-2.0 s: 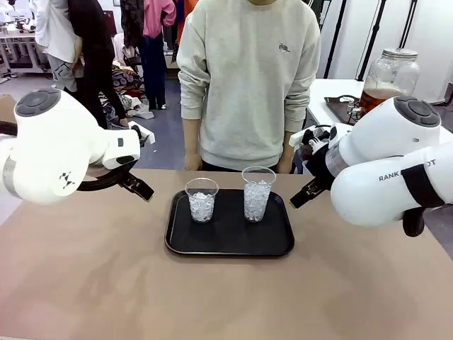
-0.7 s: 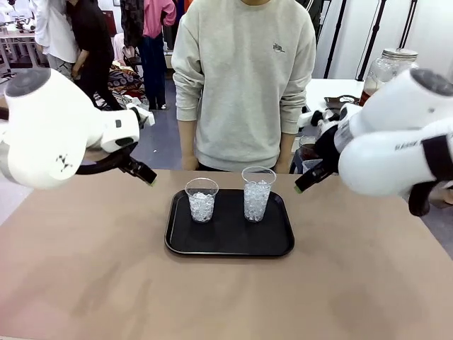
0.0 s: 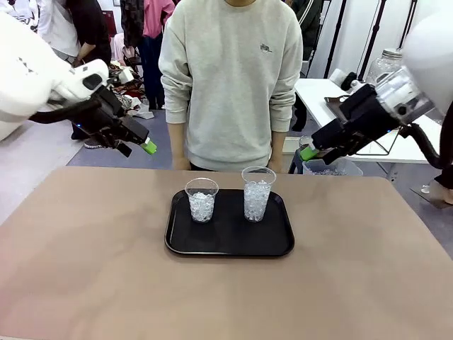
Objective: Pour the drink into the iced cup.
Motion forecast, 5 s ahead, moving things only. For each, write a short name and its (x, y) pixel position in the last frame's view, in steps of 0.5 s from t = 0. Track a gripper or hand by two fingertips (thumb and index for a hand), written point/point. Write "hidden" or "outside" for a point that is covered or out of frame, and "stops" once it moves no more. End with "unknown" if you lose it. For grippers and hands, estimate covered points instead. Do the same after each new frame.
hand on the left: (189, 174)/(184, 180) (188, 174)/(183, 180) (192, 173)/(187, 179) (198, 171)/(193, 178) (198, 171)/(193, 178) (198, 172)/(193, 178) (202, 159)/(197, 167) (228, 141)/(236, 151) (242, 145)/(256, 163) (243, 152)/(257, 171) (243, 149)/(258, 168)
robot's left gripper: (153, 151)/(131, 153) (144, 155)/(125, 164) (145, 156)/(126, 164) (137, 151)/(121, 169) (135, 150)/(124, 176) (138, 153)/(130, 181) stops
robot's right gripper: (323, 163)/(302, 158) (329, 170)/(313, 157) (331, 171)/(313, 157) (332, 170)/(321, 144) (332, 177)/(328, 144) (331, 181)/(330, 146) stops

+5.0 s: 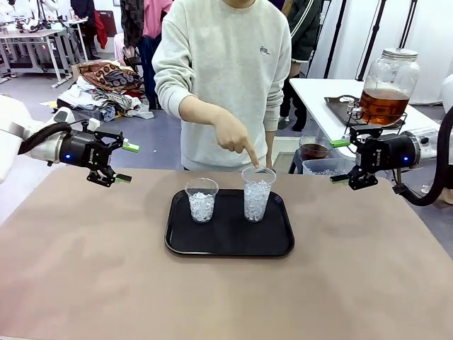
hand on the left: (243, 149)/(258, 168) (243, 148)/(256, 166) (243, 144)/(258, 164) (245, 142)/(258, 161) (245, 143)/(258, 161) (245, 144)/(258, 162) (244, 144)/(257, 162) (245, 144)/(258, 163) (244, 145)/(257, 164) (218, 123)/(229, 133) (195, 147)/(189, 158)
hand on the right: (265, 173)/(268, 179) (273, 174)/(275, 180) (276, 174)/(280, 181) (277, 175)/(280, 181) (278, 175)/(281, 181) stops
robot's right gripper: (331, 181)/(330, 146) (329, 176)/(330, 146) (324, 168)/(330, 151) (324, 169)/(330, 154) (320, 168)/(328, 157) (304, 173)/(310, 179) (297, 175)/(301, 187) (298, 175)/(302, 187) (286, 183)/(292, 202) (278, 183)/(283, 203) (274, 182)/(278, 200)

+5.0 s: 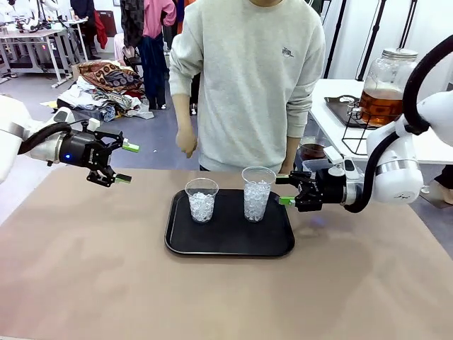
tall clear plastic cup with ice: (257, 195) (257, 195) (257, 195) (257, 195) (255, 194) (253, 194) (252, 194) (254, 188) (257, 172) (260, 152) (260, 153)
hand on the left: (195, 147)/(189, 158) (196, 155)/(191, 164) (197, 164)/(193, 170) (197, 167)/(194, 173) stops
hand on the right: (280, 177)/(284, 183) (280, 177)/(284, 183) (280, 177)/(283, 183) (280, 176)/(282, 183) (279, 176)/(282, 182) (279, 176)/(283, 182) (280, 176)/(283, 183) (280, 176)/(284, 182) (281, 173)/(285, 180) (285, 169)/(290, 175) (260, 104)/(267, 118)
robot's right gripper: (274, 182)/(278, 200) (268, 185)/(271, 203) (261, 187)/(265, 204) (257, 188)/(261, 206) (250, 189)/(254, 206) (245, 186)/(246, 203) (240, 190)/(240, 202) (240, 187)/(241, 198) (243, 166)/(246, 177) (244, 147)/(247, 157) (245, 150)/(247, 159)

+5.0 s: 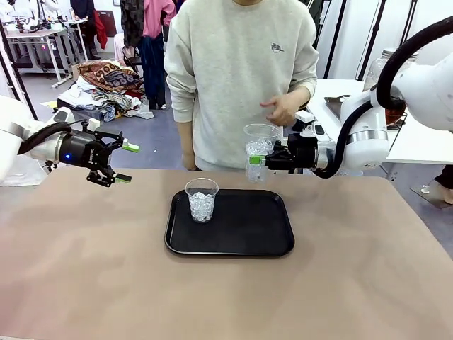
tall clear plastic cup with ice: (260, 153) (260, 153) (260, 153) (260, 153) (260, 153) (260, 153) (258, 150) (257, 147) (257, 144) (256, 140) (259, 137)
hand on the left: (196, 169)/(193, 175) (195, 169)/(193, 175) (191, 168)/(188, 173) (188, 167)/(185, 173) (184, 167)/(181, 172) (181, 166)/(177, 172) (183, 167)/(180, 172) stops
hand on the right: (260, 104)/(267, 118) (248, 96)/(271, 96) (244, 122)/(275, 131) (242, 132)/(276, 145) (242, 132)/(276, 145) (242, 132)/(275, 144) (241, 129)/(274, 141) (240, 126)/(273, 138) (240, 123)/(271, 134) (242, 116)/(268, 125) (245, 114)/(271, 121)
robot's right gripper: (245, 150)/(247, 159) (245, 150)/(247, 159) (245, 150)/(247, 159) (244, 150)/(247, 159) (244, 149)/(247, 159) (244, 149)/(247, 159) (245, 149)/(248, 159) (252, 148)/(256, 159) (273, 153)/(276, 165) (289, 167)/(295, 183) (292, 168)/(298, 186)

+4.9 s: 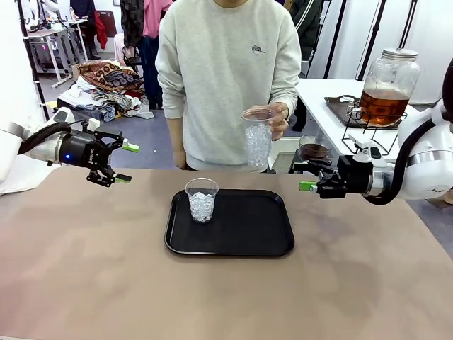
tall clear plastic cup with ice: (258, 138) (263, 133) (286, 122) (307, 120) (321, 124) (334, 128) (338, 128) stops
hand on the left: (186, 167)/(183, 173) (185, 166)/(180, 172) (226, 159)/(223, 166) (313, 120)/(318, 123) (331, 111)/(336, 111) (350, 103)/(355, 100) (352, 100)/(358, 97) (355, 99)/(360, 97) (357, 99)/(362, 96) stops
hand on the right: (243, 115)/(270, 122) (253, 111)/(273, 118) (275, 103)/(299, 109) (297, 106)/(326, 101) (311, 110)/(332, 111) (325, 115)/(337, 121) (329, 114)/(339, 121) stops

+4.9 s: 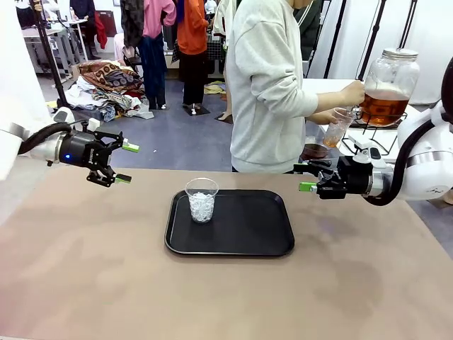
hand on the right: (330, 113)/(340, 121) (330, 113)/(340, 121) (330, 113)/(340, 121) (330, 113)/(340, 121) (330, 113)/(339, 121) (330, 113)/(339, 121) (330, 113)/(339, 120) (330, 113)/(339, 120) (330, 113)/(339, 120) (329, 112)/(337, 119) (325, 112)/(331, 122)

